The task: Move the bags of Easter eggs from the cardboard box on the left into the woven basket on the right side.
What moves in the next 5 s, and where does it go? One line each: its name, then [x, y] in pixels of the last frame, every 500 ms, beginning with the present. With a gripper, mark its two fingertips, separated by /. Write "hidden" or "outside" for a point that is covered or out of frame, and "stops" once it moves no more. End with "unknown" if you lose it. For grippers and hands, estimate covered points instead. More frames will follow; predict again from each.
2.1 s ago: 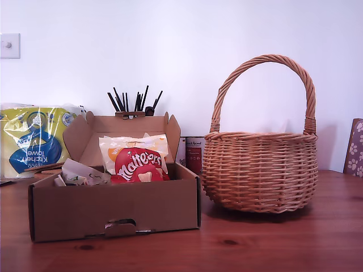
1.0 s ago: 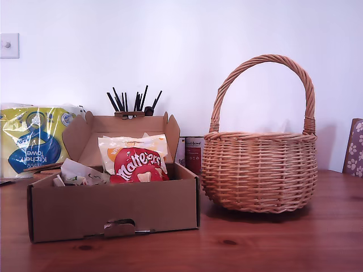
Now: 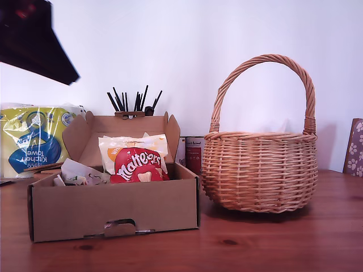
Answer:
red Maltesers bag: [137, 171] [137, 171] [137, 170] [140, 166] [145, 162] [156, 137] [158, 81] [192, 41] [243, 51] [258, 98] [259, 129]
black robot gripper: [78, 78]/[69, 84] [114, 120]/[88, 117] [128, 155]/[98, 154] [150, 143]/[115, 154] [156, 165]/[128, 171] [155, 143]/[146, 144] [157, 85]/[147, 87] [190, 41]/[179, 45] [240, 52]/[230, 56] [256, 104]/[245, 106] [255, 133]/[244, 133]

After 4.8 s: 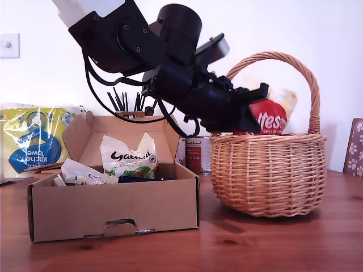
red Maltesers bag: [262, 124] [255, 136] [236, 145] [231, 147] stops
white Galaxy bag: [130, 168] [130, 168] [130, 168] [130, 168] [130, 168] [130, 168] [130, 168] [130, 168] [131, 168] [136, 168] [142, 168]
woven basket: [268, 152] [258, 152] [255, 153] stops
black robot gripper: [260, 130]/[250, 130] [248, 138]/[237, 137] [237, 132]/[210, 130] [226, 102]/[214, 103] [187, 62]/[183, 65] [141, 74]/[137, 76] [95, 86]/[91, 88] [113, 119]/[109, 121] [116, 138]/[112, 140] [126, 151]/[122, 152] [135, 165]/[131, 164]

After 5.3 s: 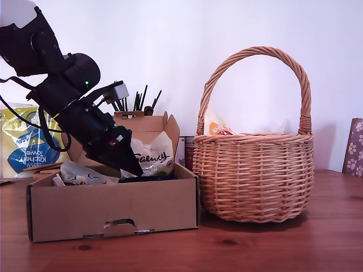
white Galaxy bag: [145, 168] [147, 156] [148, 108] [185, 81] [257, 89] [265, 141] [261, 157] stops
black robot gripper: [141, 173]/[136, 171] [137, 158]/[134, 157] [138, 105]/[134, 106] [174, 72]/[168, 73] [245, 67]/[238, 69] [250, 116]/[242, 118] [242, 117]/[229, 121] [222, 97]/[215, 99] [175, 98]/[172, 100] [144, 111]/[140, 114] [117, 126]/[113, 129]

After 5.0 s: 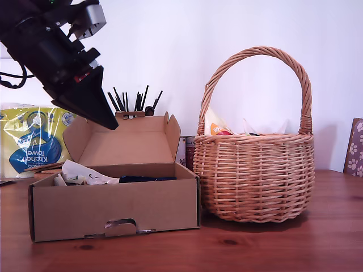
blue and green bag: [147, 197] [147, 197] [147, 197] [147, 197] [146, 195] [143, 181] [139, 168] [153, 100] [246, 45] [260, 78] [260, 110]
black robot gripper: [117, 126]/[113, 129] [151, 115]/[147, 118] [159, 149]/[155, 152] [165, 184]/[159, 184] [159, 205]/[146, 200] [157, 190]/[148, 186] [156, 176]/[150, 173] [171, 100]/[164, 100] [269, 37]/[261, 40] [281, 77]/[273, 79] [275, 115]/[268, 118]

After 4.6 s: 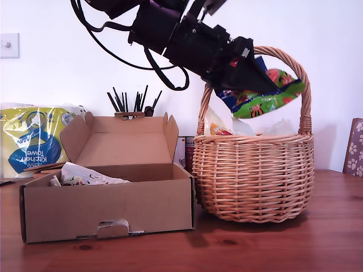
red Maltesers bag: [229, 150] [230, 153] [233, 154] [237, 155] stops
blue and green bag: [259, 89] [260, 115] [258, 127] [254, 136] [251, 143] stops
black robot gripper: [278, 90]/[271, 92] [274, 122]/[267, 124] [271, 126]/[262, 129] [269, 125]/[258, 127] [256, 109]/[247, 112] [214, 98]/[210, 101] [160, 88]/[156, 91] [124, 93]/[120, 96] [106, 113]/[102, 116] [89, 141]/[91, 139] [70, 183]/[90, 168]

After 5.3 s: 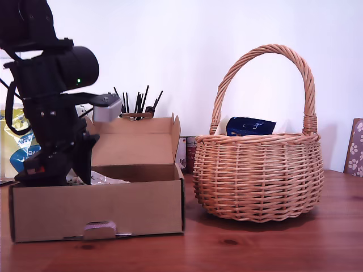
white Galaxy bag: [88, 189] [79, 198] [85, 186] [132, 117] [203, 78] [242, 96] [244, 111] [241, 126] [246, 129] [246, 130] [246, 132]
cardboard box: [104, 182] [101, 184] [95, 185] stops
black robot gripper: [60, 207]/[89, 186] [68, 214]/[83, 205] [73, 199]/[81, 194] [131, 129]/[132, 125] [213, 91]/[210, 87] [251, 108]/[248, 104] [253, 123]/[249, 119] [248, 142]/[243, 139] [248, 119]/[242, 116] [223, 98]/[217, 97] [198, 76]/[193, 78]

